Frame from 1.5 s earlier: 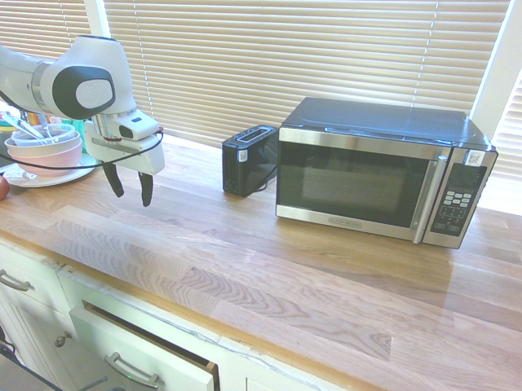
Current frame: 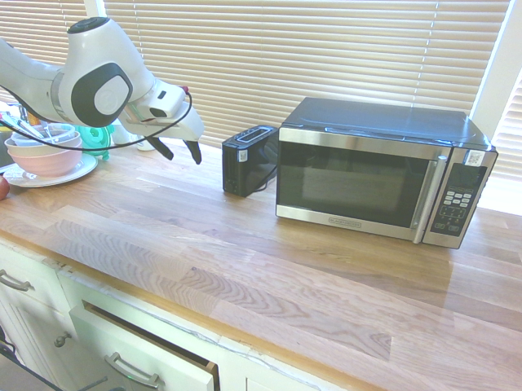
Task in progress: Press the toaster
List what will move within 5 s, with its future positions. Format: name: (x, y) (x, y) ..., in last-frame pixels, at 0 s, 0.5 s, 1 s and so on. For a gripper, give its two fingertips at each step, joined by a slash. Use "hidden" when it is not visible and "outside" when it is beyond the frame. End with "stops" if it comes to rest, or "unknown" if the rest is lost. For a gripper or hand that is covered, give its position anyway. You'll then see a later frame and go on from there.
gripper: (200, 158)/(174, 154) (211, 145)/(187, 140) (219, 139)/(196, 135) (230, 141)/(205, 138) (231, 139)/(206, 137) (230, 140)/(208, 138) (231, 138)/(219, 136) (227, 135)/(226, 135) (227, 136)/(227, 136) (229, 145)/(229, 145) (230, 141)/(230, 141)

